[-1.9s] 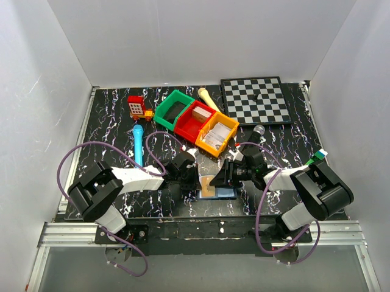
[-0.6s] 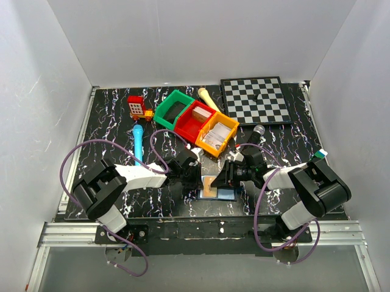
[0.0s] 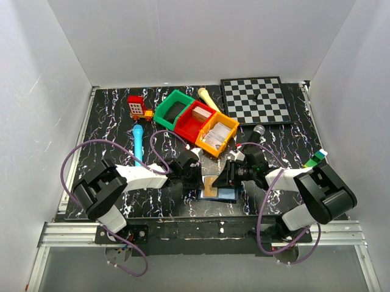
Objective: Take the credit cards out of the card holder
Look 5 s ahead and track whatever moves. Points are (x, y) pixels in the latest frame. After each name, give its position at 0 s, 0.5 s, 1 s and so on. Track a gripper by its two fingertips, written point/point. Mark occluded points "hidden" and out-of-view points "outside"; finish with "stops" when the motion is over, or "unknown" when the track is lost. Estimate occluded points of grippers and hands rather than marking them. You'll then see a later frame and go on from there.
robot's left gripper: (205, 188)/(205, 188) (206, 188)/(206, 188) (208, 188)/(208, 188) (206, 189)/(206, 189) (196, 189)/(198, 189) (198, 185)/(198, 185) (200, 188)/(200, 188) stops

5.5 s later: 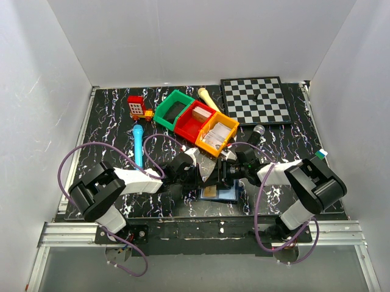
gold credit card: (210, 187) (211, 188) (213, 188) (214, 188) (215, 188) (216, 187) (218, 186) (219, 186) (221, 186) (224, 183) (231, 172)
robot's left gripper: (206, 187)/(206, 187) (207, 187)/(207, 187) (205, 189)/(205, 189) (205, 189)/(205, 189) (205, 189)/(205, 189) (205, 189)/(205, 189) (205, 189)/(205, 189) (205, 189)/(205, 189) (206, 188)/(206, 188) (206, 188)/(206, 188) (196, 184)/(210, 185)
robot's right gripper: (203, 184)/(209, 188) (205, 186)/(210, 189) (206, 186)/(212, 189) (208, 187)/(213, 190) (210, 186)/(216, 188) (213, 184)/(217, 186) (216, 185)/(220, 186) (218, 184)/(220, 185) (220, 185)/(221, 185) (226, 185)/(226, 185) (233, 171)/(233, 171)

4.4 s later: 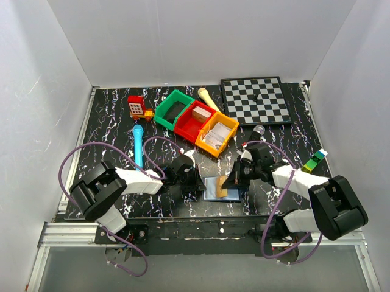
gold credit card: (222, 186) (229, 176) (223, 167) (208, 169) (201, 169) (199, 169) (205, 180) (207, 185) (209, 191) stops
robot's left gripper: (206, 188)/(206, 188) (202, 187)/(207, 187) (196, 157)/(211, 160) (187, 170)/(193, 178) (197, 176)/(199, 180) (197, 177)/(197, 177) (198, 186)/(198, 186) (199, 195)/(199, 195) (202, 197)/(202, 197) (203, 194)/(203, 194) (203, 190)/(204, 194)
robot's right gripper: (223, 186)/(223, 186) (231, 177)/(231, 177) (226, 168)/(226, 168) (207, 170)/(207, 170) (203, 169)/(203, 169) (201, 169)/(204, 167) (219, 160)/(226, 150) (221, 180)/(226, 170) (213, 187)/(216, 180) (209, 184)/(210, 181) (209, 184)/(209, 184)

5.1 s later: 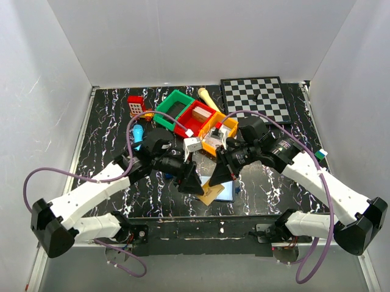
gold credit card: (210, 192) (206, 178) (202, 164) (199, 155) (198, 160) (201, 171) (201, 180) (201, 181) (201, 181) (201, 181) (202, 163)
robot's left gripper: (201, 183)/(203, 192) (180, 160)/(189, 167) (187, 156)/(190, 163) (190, 158)/(191, 161) (193, 163)/(193, 163) (194, 178)/(194, 178) (193, 182)/(193, 182) (193, 182)/(193, 182) (193, 182)/(193, 182) (193, 181)/(193, 181) (184, 165)/(189, 171)
robot's right gripper: (209, 183)/(209, 183) (216, 155)/(216, 155) (211, 148)/(211, 148) (205, 149)/(205, 149) (200, 153)/(201, 151) (209, 156)/(212, 149) (210, 175)/(212, 171) (204, 173)/(206, 171) (202, 174)/(203, 172) (203, 174)/(203, 174) (207, 164)/(207, 164)

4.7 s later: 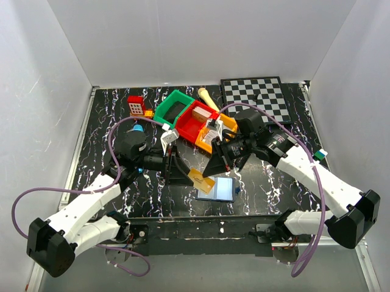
gold credit card: (201, 181) (202, 147) (204, 120) (199, 109) (198, 111) (198, 114) stops
robot's left gripper: (194, 176)/(193, 183) (174, 158)/(180, 162) (167, 165)/(174, 167) stops
robot's right gripper: (203, 175)/(203, 175) (214, 129)/(214, 129) (204, 117)/(204, 117) (198, 105)/(198, 105) (197, 107)/(197, 107) (198, 111)/(198, 111) (198, 113)/(198, 113) stops

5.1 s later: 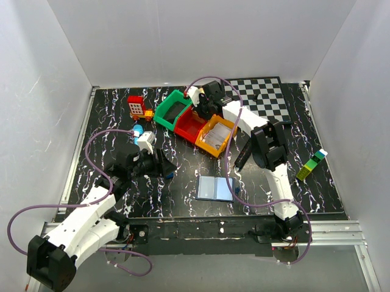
robot's left gripper: (168, 166)/(176, 167) (168, 166)/(176, 167) (168, 166)/(176, 167) (169, 166)/(176, 167) (169, 167)/(177, 167) (169, 167)/(177, 167) (169, 167)/(177, 168) (169, 166)/(177, 167) (166, 165)/(177, 164) (171, 171)/(184, 167) (188, 185)/(201, 183)
robot's right gripper: (200, 116)/(200, 116) (200, 116)/(201, 115) (200, 116)/(202, 115) (200, 117)/(202, 114) (200, 117)/(202, 114) (200, 117)/(202, 114) (202, 113)/(205, 110) (203, 108)/(206, 104) (199, 120)/(214, 106) (224, 171)/(241, 167) (234, 188)/(249, 189)

